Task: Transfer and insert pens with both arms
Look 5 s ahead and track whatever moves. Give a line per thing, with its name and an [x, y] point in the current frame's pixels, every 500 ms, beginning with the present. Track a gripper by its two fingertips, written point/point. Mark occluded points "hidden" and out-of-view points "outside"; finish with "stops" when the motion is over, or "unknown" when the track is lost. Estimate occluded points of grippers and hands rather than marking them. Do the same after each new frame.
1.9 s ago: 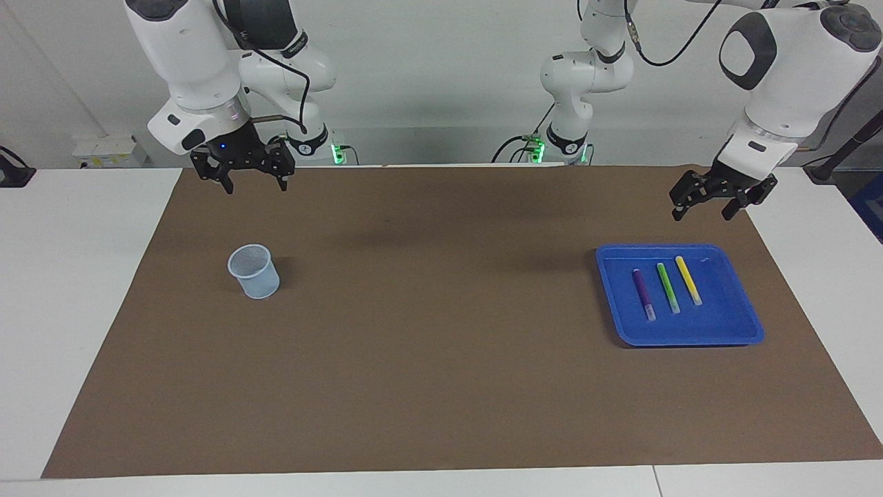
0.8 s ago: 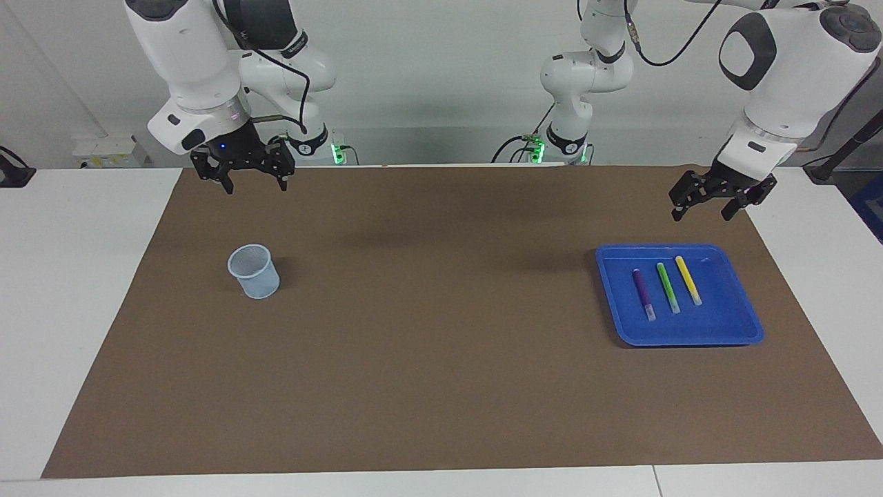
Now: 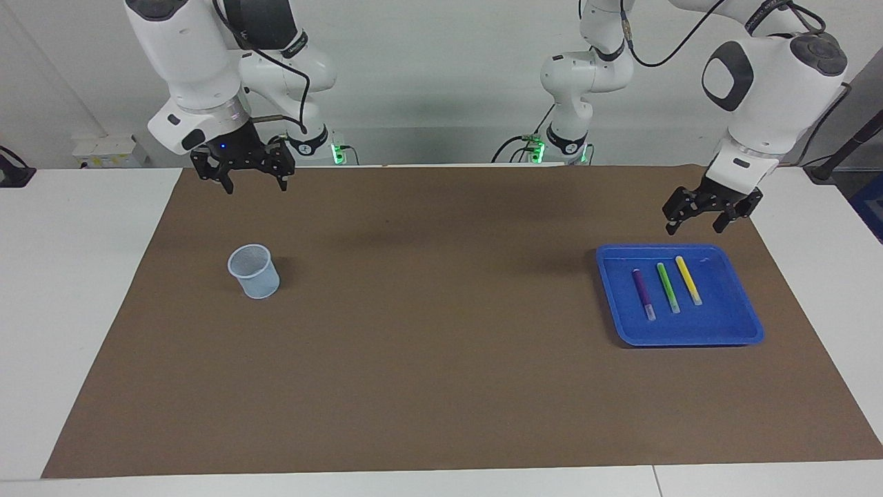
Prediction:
purple pen: [643, 294] [643, 294] [643, 294] [643, 294] [643, 294] [643, 294] [642, 294] [639, 294] [627, 288] [615, 283] [562, 264]
robot's left gripper: [673, 231]/[717, 229] [664, 235]/[704, 231] [655, 252]/[692, 248] [645, 272]/[681, 268] [638, 289]/[673, 285] [626, 301]/[660, 296] [634, 303]/[651, 301] [638, 303]/[644, 302] [636, 300]/[642, 298] [617, 291]/[621, 287] [566, 273]/[566, 268]
robot's right gripper: [233, 190]/[283, 188] [233, 190]/[283, 188] [233, 190]/[282, 188] [231, 190]/[281, 188] [227, 186]/[277, 184] [234, 194]/[283, 190] [237, 192]/[286, 188] [244, 193]/[291, 188] [268, 198]/[310, 191] [288, 197]/[325, 193] [332, 194]/[366, 195]

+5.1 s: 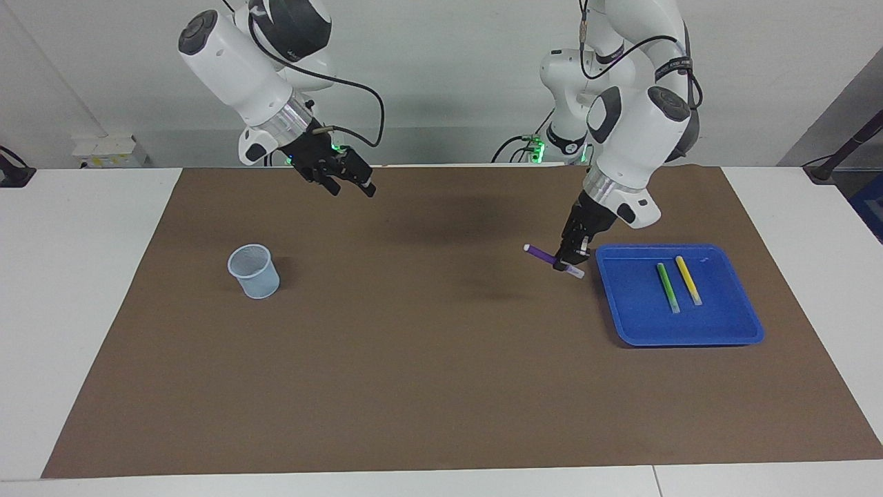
purple pen: [553, 261] [522, 231] [507, 228] [499, 226] [499, 226] [499, 226] [499, 226] [499, 226] [499, 226] [484, 232] [419, 222]
robot's left gripper: [559, 269]/[558, 264] [528, 241]/[526, 236] [505, 235]/[503, 230] [504, 236]/[502, 231] [504, 236]/[502, 231] [505, 236]/[502, 231] [505, 236]/[502, 231] [504, 236]/[502, 231] [504, 236]/[502, 231] [514, 243]/[497, 220] [530, 244]/[520, 223]
robot's right gripper: [339, 193]/[372, 194] [397, 200]/[423, 206] [446, 203]/[471, 206] [472, 209]/[495, 213] [472, 216]/[489, 220] [475, 218]/[490, 221] [479, 219]/[490, 221] [482, 221]/[487, 222] [482, 222]/[486, 223] [471, 227]/[477, 228] [417, 226]/[425, 225]

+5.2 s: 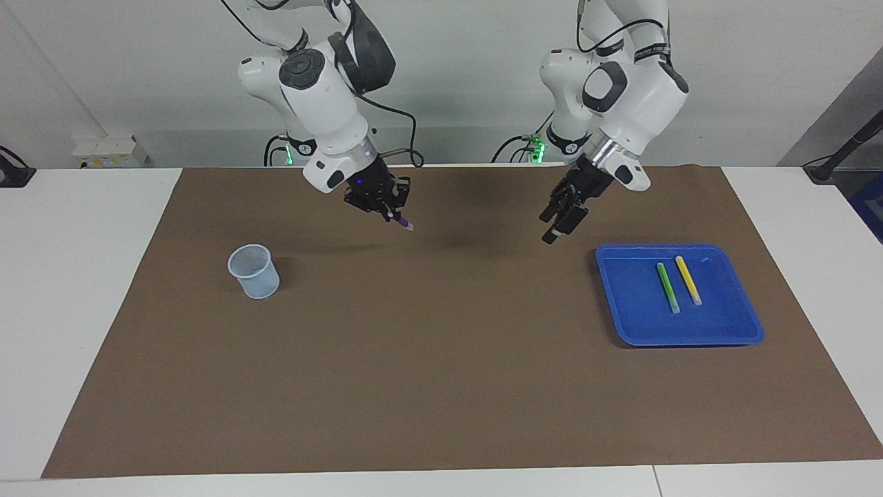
purple pen: [397, 218] [310, 218] [254, 242] [257, 258] [259, 257] [256, 269] stops
green pen: [668, 287] [668, 287] [668, 287] [668, 287] [668, 287] [668, 287] [668, 287] [666, 287] [664, 286] [650, 274] [609, 257]
robot's left gripper: [546, 242]/[541, 222] [603, 229]/[621, 219] [638, 231]/[669, 227] [649, 259]/[681, 256] [650, 278]/[683, 277] [652, 291]/[687, 291] [658, 295]/[681, 295] [667, 296]/[673, 296] [664, 295]/[670, 295] [653, 284]/[659, 283] [608, 269]/[612, 265]
robot's right gripper: [392, 220]/[400, 219] [309, 220]/[318, 216] [245, 241]/[252, 236] [256, 252]/[263, 247] [255, 249]/[263, 243] [246, 249]/[282, 225] [298, 226]/[338, 208] [359, 210]/[396, 204] [390, 216]/[423, 212] [401, 217]/[431, 216] [405, 215]/[434, 216]

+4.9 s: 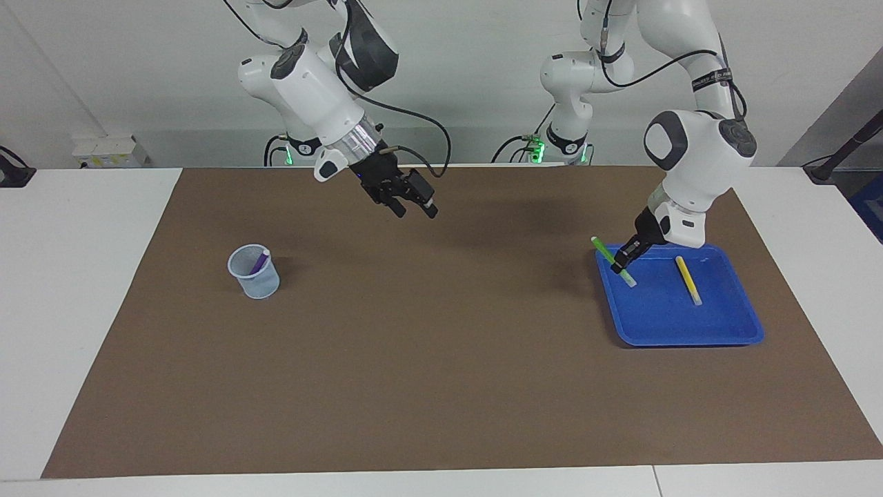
green pen: [614, 261] [577, 233] [539, 220] [507, 216] [497, 212] stops
robot's left gripper: [615, 272]/[619, 269] [583, 244]/[583, 239] [549, 230]/[547, 226] [513, 227]/[510, 222] [505, 221]/[501, 216] stops
robot's right gripper: [405, 216]/[434, 216] [410, 215]/[438, 217] [409, 216]/[437, 217] [419, 214]/[444, 215] [452, 204]/[476, 200] [458, 204]/[479, 201] [476, 210]/[497, 207] [480, 210]/[496, 208] stops

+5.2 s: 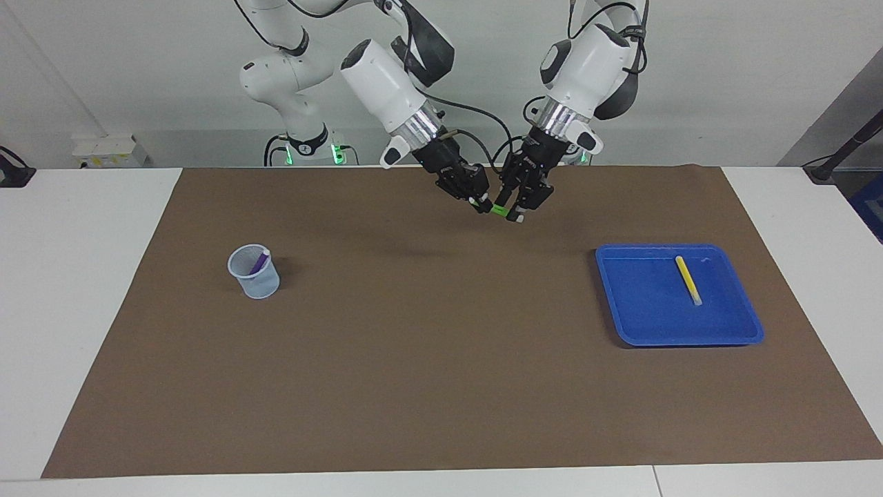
green pen: [498, 210] [466, 210] [399, 210] [319, 210] [273, 231] [254, 248] [253, 248] [255, 248] [256, 260] stops
robot's left gripper: [510, 220]/[499, 207] [513, 221]/[506, 207] [551, 215]/[559, 205] [613, 210]/[630, 207] [653, 219]/[674, 218] [670, 245]/[692, 244] [682, 266]/[705, 265] [677, 286]/[699, 285] [681, 288]/[703, 287] [688, 289]/[694, 289] [688, 289]/[694, 288]
robot's right gripper: [485, 211]/[490, 210] [458, 214]/[464, 213] [400, 217]/[407, 215] [318, 218]/[325, 215] [263, 237]/[271, 232] [257, 250]/[263, 245] [259, 252]/[265, 247] [255, 251]/[262, 246] [249, 255]/[270, 240] [254, 256]/[289, 231] [278, 248]/[315, 227]

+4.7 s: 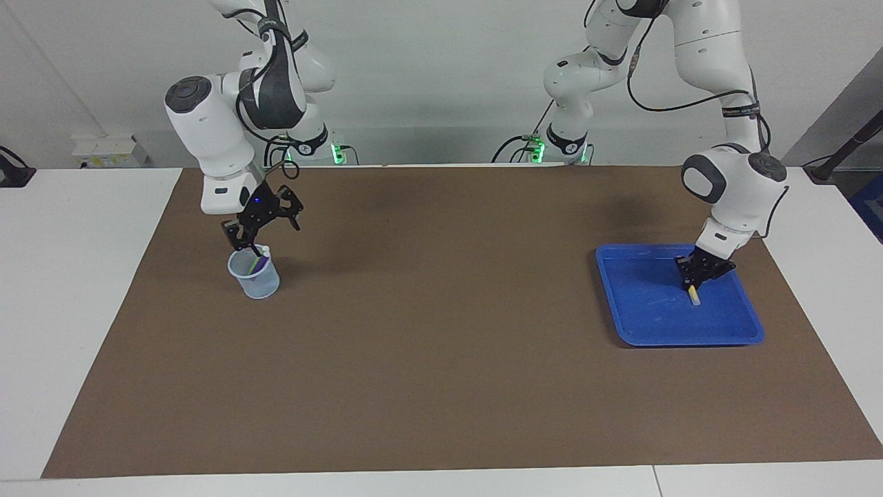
yellow pen: [687, 280] [683, 279] [670, 281] [644, 274] [610, 254] [563, 231] [529, 214] [507, 208] [498, 204] stops
robot's left gripper: [688, 289]/[694, 289] [684, 288]/[690, 287] [674, 291]/[679, 289] [650, 286]/[652, 282] [619, 265]/[618, 260] [571, 239]/[569, 235] [535, 223]/[532, 218] [511, 217]/[509, 212] [504, 214]/[502, 209] stops
robot's right gripper: [261, 254]/[297, 230] [291, 245]/[330, 226] [306, 239]/[345, 224] [328, 230]/[366, 221] [341, 226]/[374, 220] [348, 223]/[381, 218] [347, 224]/[381, 219] [347, 225]/[380, 220] [358, 222]/[389, 217] [415, 209]/[443, 206] [453, 194]/[476, 194]

